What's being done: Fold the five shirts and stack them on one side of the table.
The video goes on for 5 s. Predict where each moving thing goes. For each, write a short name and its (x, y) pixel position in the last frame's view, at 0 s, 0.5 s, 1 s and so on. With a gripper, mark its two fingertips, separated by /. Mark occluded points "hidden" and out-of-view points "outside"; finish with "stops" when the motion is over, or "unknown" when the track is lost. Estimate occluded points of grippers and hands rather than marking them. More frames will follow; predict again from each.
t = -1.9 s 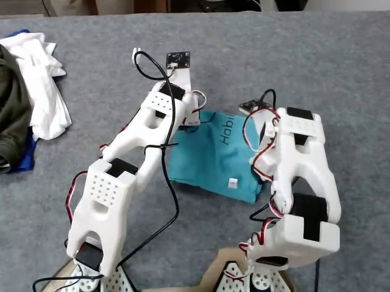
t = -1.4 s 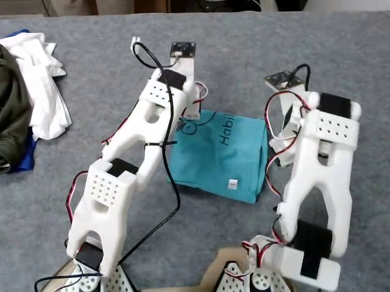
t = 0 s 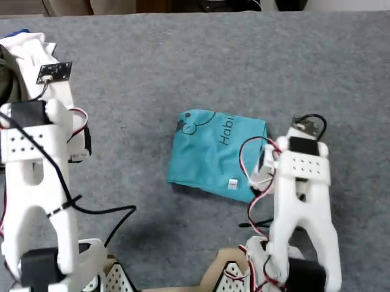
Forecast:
teal folded shirt: (218, 155) (218, 155) (233, 153) (249, 150) (275, 154) (341, 186) (385, 214) (385, 219) stops
left gripper: (71, 161)/(86, 153) (69, 170)/(85, 163) (69, 170)/(85, 163) (69, 170)/(85, 163) (69, 170)/(85, 162) (69, 167)/(85, 159) (68, 165)/(85, 157) (68, 165)/(85, 157) (63, 166)/(79, 158) (49, 169)/(65, 161) (35, 173)/(50, 164)
right gripper: (255, 192)/(272, 195) (246, 174)/(263, 184) (263, 166)/(276, 173) (280, 157)/(288, 162) (294, 150)/(299, 153) outside outside outside outside outside outside

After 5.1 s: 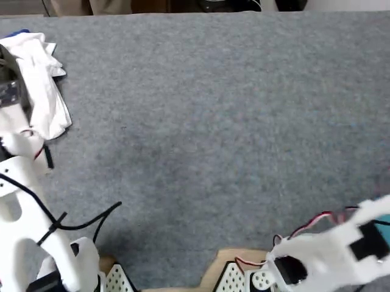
dark olive printed shirt: (10, 109) (10, 109) (10, 109) (10, 109) (10, 109) (10, 109) (11, 109) (12, 109) (26, 111) (32, 112) (50, 125)
left gripper: (32, 173)/(48, 165) (20, 187)/(35, 177) (10, 199)/(24, 187) (0, 202)/(11, 189) outside outside outside (24, 80)/(29, 78) (78, 78)/(83, 76) (90, 100)/(96, 99) (124, 113)/(130, 113)
right gripper: outside outside (341, 215)/(352, 219) (338, 203)/(349, 207) (345, 192)/(362, 196) (343, 192)/(373, 194) (344, 191)/(373, 193) (344, 190)/(373, 192) (334, 172)/(358, 172) (296, 130)/(307, 132) (299, 82)/(311, 84)

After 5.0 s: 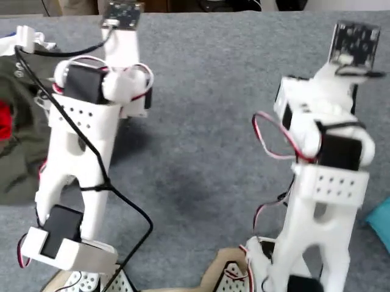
dark olive printed shirt: (50, 125) (94, 137) (129, 147) (141, 151) stops
left gripper: (124, 113)/(130, 113) (172, 126)/(178, 128) (168, 110)/(182, 108) (111, 82)/(136, 75) (103, 97)/(124, 93) (117, 108)/(135, 104) (125, 114)/(136, 111) (121, 111)/(127, 109) (108, 102)/(113, 100) (104, 99)/(108, 97) (104, 99)/(108, 97)
right gripper: (299, 82)/(311, 84) (325, 89)/(336, 92) (321, 101)/(332, 104) (262, 121)/(274, 122) (222, 133)/(234, 133) (227, 133)/(240, 133) (224, 136)/(237, 136) (214, 136)/(228, 135) (195, 145)/(212, 142) (174, 170)/(192, 163) (166, 176)/(183, 167)

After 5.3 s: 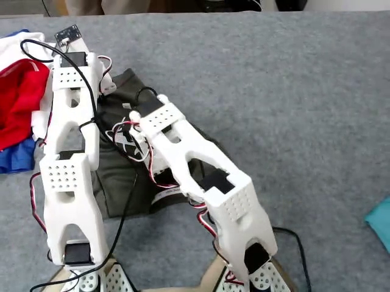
dark olive printed shirt: (140, 150) (140, 150) (140, 149) (139, 144) (140, 124) (155, 88) (241, 97) (314, 132) (244, 115) (161, 113) (164, 126)
left gripper: (104, 99)/(108, 97) (104, 99)/(108, 97) (104, 98)/(108, 96) (102, 85)/(107, 82) (98, 51)/(103, 47) (73, 19)/(78, 16) (38, 5)/(44, 1) outside (28, 61)/(43, 57) (3, 105)/(12, 100) (21, 115)/(36, 107)
right gripper: (162, 179)/(179, 169) (168, 172)/(174, 169) (177, 163)/(183, 160) (196, 139)/(202, 137) (234, 88)/(240, 87) (287, 35)/(293, 32) (345, 2)/(353, 0) (342, 0)/(353, 0) (239, 0)/(250, 0) (88, 0)/(97, 0) (148, 11)/(155, 9)

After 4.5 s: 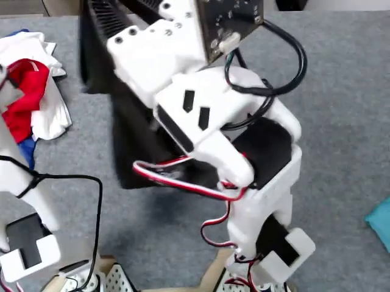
dark olive printed shirt: (161, 113) (164, 126) (165, 137) (165, 137) (165, 137) (165, 137) (165, 137) (165, 137) (163, 127) (159, 99) (165, 94)
left gripper: (3, 105)/(12, 100) (21, 115)/(36, 107) (51, 131)/(69, 121) (85, 150)/(104, 142) (92, 157)/(112, 148) (100, 159)/(118, 149) (106, 159)/(122, 150) (110, 155)/(121, 148) (107, 127)/(113, 123) (81, 63)/(87, 60) (56, 19)/(62, 16)
right gripper: (88, 0)/(97, 0) (148, 11)/(155, 9) (196, 21)/(201, 18) (196, 25)/(202, 23) (197, 28)/(202, 25) (197, 33)/(203, 31) (197, 36)/(203, 34) (197, 36)/(203, 34) (199, 22)/(205, 20) (201, 0)/(207, 0) outside

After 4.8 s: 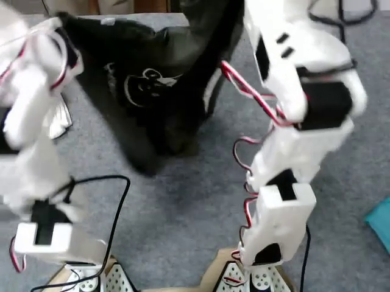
dark olive printed shirt: (157, 80) (176, 116) (194, 151) (187, 148) (173, 132) (173, 126) (173, 115) (174, 111) (176, 122) (179, 130) (182, 130)
left gripper: (56, 19)/(62, 16) outside outside outside (48, 60)/(54, 57) (59, 49)/(65, 46) (67, 36)/(73, 34) (74, 42)/(80, 41) (81, 78)/(86, 76) (82, 102)/(88, 100) (82, 108)/(87, 106)
right gripper: outside outside (375, 40)/(388, 38) (314, 27)/(329, 23) (244, 4)/(252, 4) (221, 1)/(227, 0) (219, 1)/(225, 0) (221, 8)/(227, 7) (227, 32)/(233, 30) (240, 52)/(246, 51) (256, 54)/(262, 53)

